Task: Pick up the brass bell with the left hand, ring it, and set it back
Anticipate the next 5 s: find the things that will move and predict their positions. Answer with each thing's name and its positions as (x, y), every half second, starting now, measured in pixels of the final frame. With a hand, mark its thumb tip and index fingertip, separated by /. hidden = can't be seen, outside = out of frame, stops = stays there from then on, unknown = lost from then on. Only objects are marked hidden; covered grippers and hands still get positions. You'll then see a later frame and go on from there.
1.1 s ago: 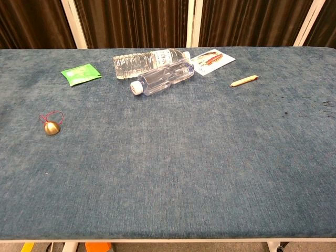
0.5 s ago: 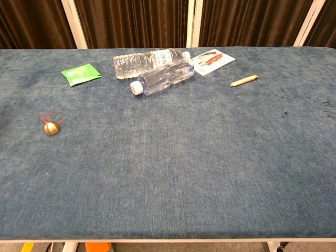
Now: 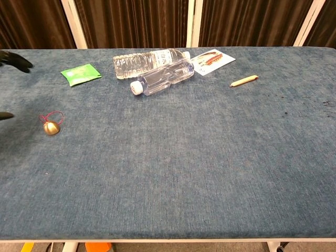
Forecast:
brass bell with red cord: (51, 128) (51, 128) (51, 128) (51, 128) (51, 128) (51, 128) (51, 128) (50, 125) (45, 112) (0, 49) (7, 61)
left robot hand: (13, 115)/(29, 71) (39, 129)/(54, 92) (49, 131)/(60, 107) (50, 127)/(57, 114) (48, 124)/(53, 116) (48, 124)/(51, 118) (48, 124)/(50, 120) (47, 120)/(48, 118) (40, 107)/(41, 104) outside (2, 54)/(3, 52)

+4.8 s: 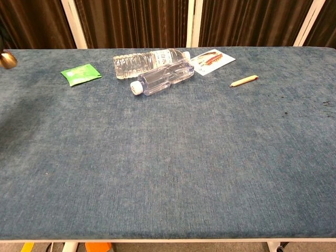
brass bell with red cord: (7, 60) (8, 62) (34, 69) (18, 69) (27, 78) (32, 88) (33, 101) (48, 118) (55, 126) stops
left robot hand: (0, 53)/(1, 50) (5, 56)/(6, 54) (26, 61)/(27, 59) (13, 64)/(14, 61) (22, 71)/(23, 69) (27, 81)/(28, 79) (31, 97)/(32, 94) (45, 114)/(46, 111) (51, 123)/(55, 117) (41, 121)/(51, 100) (26, 114)/(40, 76)

